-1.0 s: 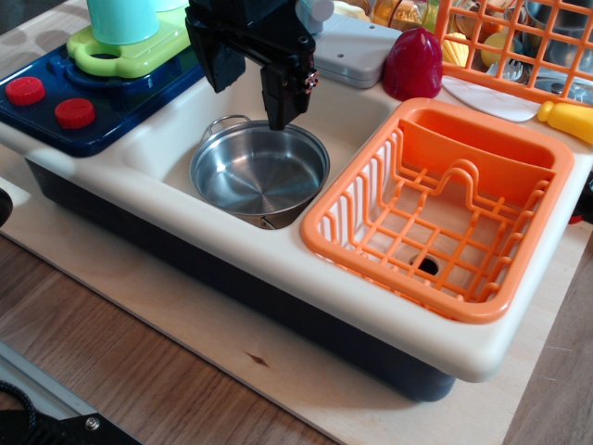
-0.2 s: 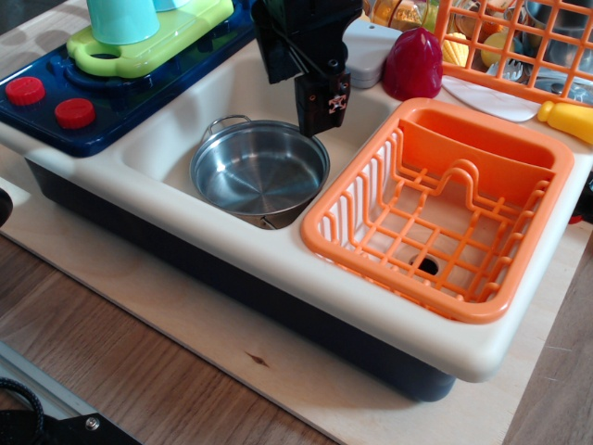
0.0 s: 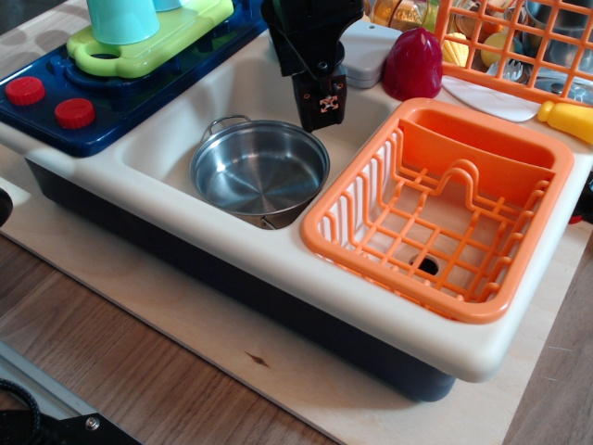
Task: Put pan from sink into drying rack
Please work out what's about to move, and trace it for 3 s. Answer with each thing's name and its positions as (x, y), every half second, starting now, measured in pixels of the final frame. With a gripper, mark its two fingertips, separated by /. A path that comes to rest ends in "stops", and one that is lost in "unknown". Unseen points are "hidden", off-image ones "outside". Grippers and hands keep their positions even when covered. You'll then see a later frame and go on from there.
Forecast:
small steel pan: (259, 173) (259, 173) (264, 172) (257, 176) (246, 175) (270, 128) (294, 82)
black robot gripper: (292, 76)/(317, 129) (298, 101)/(313, 157) (296, 121)/(306, 175) (289, 140)/(296, 187) (273, 151)/(273, 166) (295, 88)/(299, 100) (317, 24)/(325, 33)

